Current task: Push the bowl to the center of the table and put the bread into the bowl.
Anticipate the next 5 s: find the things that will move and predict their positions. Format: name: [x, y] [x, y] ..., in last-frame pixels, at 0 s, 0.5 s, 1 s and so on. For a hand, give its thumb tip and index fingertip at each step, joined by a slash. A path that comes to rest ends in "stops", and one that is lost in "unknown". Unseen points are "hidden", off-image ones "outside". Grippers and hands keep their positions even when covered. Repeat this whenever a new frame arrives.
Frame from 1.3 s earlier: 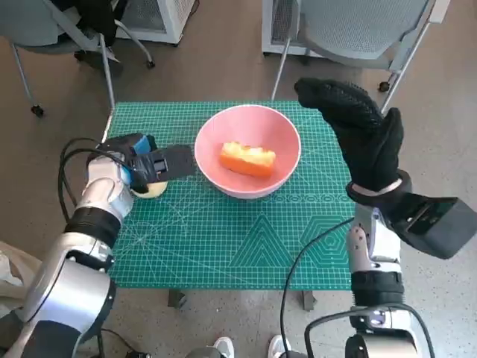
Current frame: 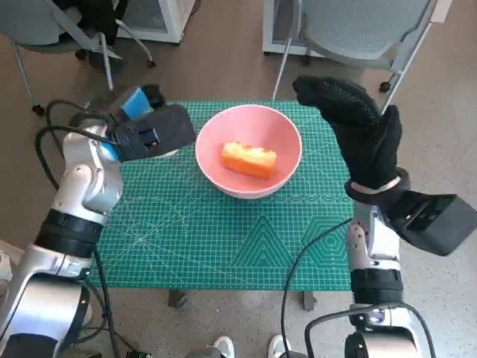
round bread bun: [158, 136] [158, 114] [196, 107] [224, 111] [241, 133] [242, 164] [239, 171] [244, 171] stops
left robot hand: [178, 135]/[163, 109] [180, 118]/[168, 89] [218, 113]/[208, 84] [245, 118]/[237, 88] [259, 128]/[255, 96] [260, 132]/[263, 95] [252, 130]/[263, 73] [231, 124]/[235, 53] [207, 120]/[196, 49] [199, 146]/[186, 63] [203, 154]/[192, 70]
right robot hand: [393, 106]/[294, 85] [393, 105]/[293, 84] [394, 105]/[294, 84] [397, 105]/[296, 84] [400, 105]/[298, 84] [400, 106]/[299, 84] [399, 107]/[297, 85] [397, 110]/[293, 84] [394, 114]/[286, 83] [387, 123]/[281, 89] [386, 127]/[279, 91]

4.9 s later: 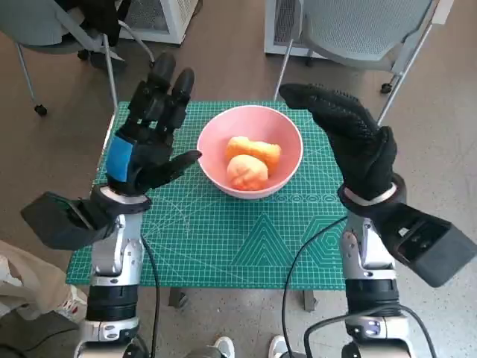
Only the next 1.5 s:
left robot hand: [201, 154]/[190, 69] [207, 158]/[199, 75] [211, 162]/[204, 82] [212, 161]/[206, 82]

